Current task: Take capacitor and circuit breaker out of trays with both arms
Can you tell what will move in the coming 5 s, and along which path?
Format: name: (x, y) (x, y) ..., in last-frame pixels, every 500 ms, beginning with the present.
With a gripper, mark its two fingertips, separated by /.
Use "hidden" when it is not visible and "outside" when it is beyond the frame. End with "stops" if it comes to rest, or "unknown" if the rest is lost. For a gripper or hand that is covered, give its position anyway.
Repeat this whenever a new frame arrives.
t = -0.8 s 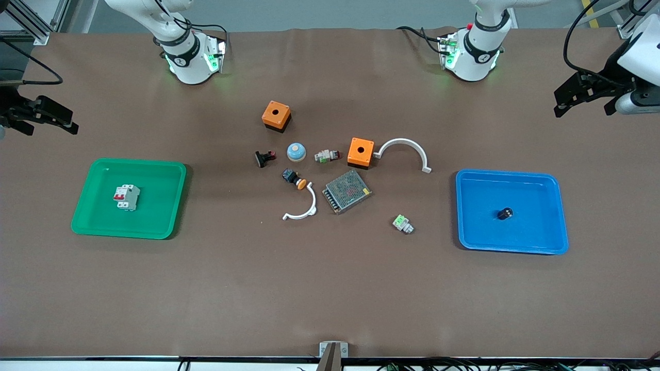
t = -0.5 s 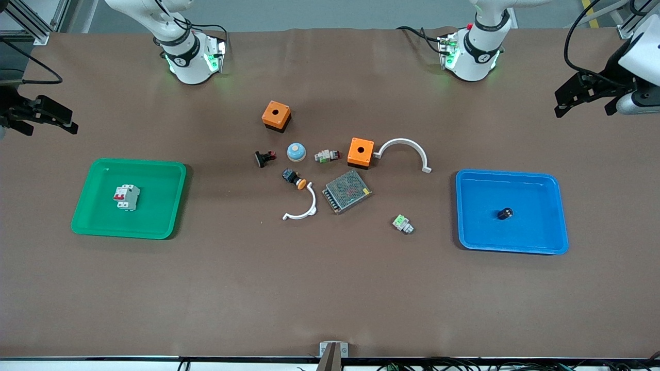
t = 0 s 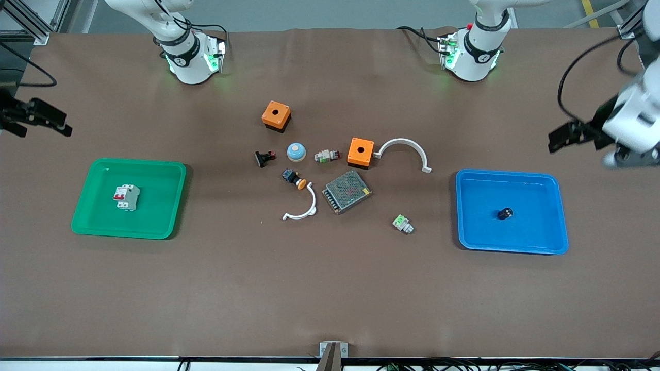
white and red circuit breaker: (127, 197) (127, 197) (127, 197) (137, 198) (165, 201) (194, 205) (227, 207) (260, 204) (271, 200) stops
small black capacitor: (504, 213) (504, 213) (504, 213) (499, 212) (486, 210) (472, 207) (443, 199) (404, 184) (396, 180) stops
robot's left gripper: (552, 149)/(594, 146) (525, 195)/(559, 191) (506, 212)/(533, 206) (494, 216)/(515, 211) (496, 215)/(508, 212) (500, 221)/(510, 218) (438, 202)/(447, 198) (397, 185)/(404, 179) (390, 182)/(397, 177) (399, 204)/(420, 189) (464, 231)/(494, 215)
robot's right gripper: (28, 134)/(69, 134) (54, 189)/(86, 192) (99, 192)/(125, 195) (117, 193)/(136, 195) (120, 196)/(131, 196) (150, 201)/(162, 201) (226, 200)/(238, 201) (258, 198)/(269, 199) (265, 196)/(278, 198) (238, 201)/(267, 205) (138, 205)/(171, 206)

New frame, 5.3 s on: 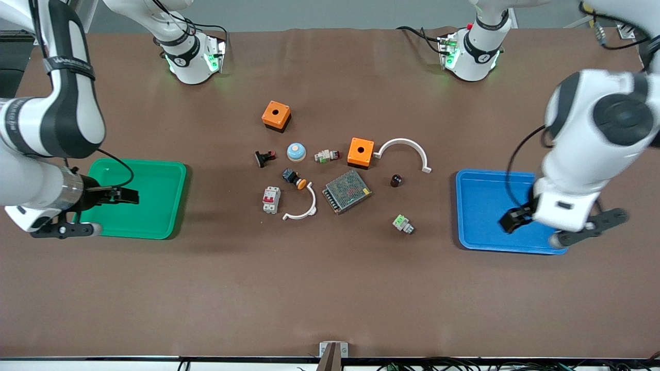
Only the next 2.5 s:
robot's left gripper: (512, 229)/(547, 214) (576, 181)/(624, 175) (585, 124)/(632, 122) (582, 120)/(630, 118) (576, 125)/(623, 124) (568, 124)/(615, 124)
robot's right gripper: (101, 201)/(135, 200) (74, 202)/(111, 201) (51, 192)/(89, 193) (43, 165)/(82, 166) (48, 135)/(86, 135) (43, 135)/(83, 135)

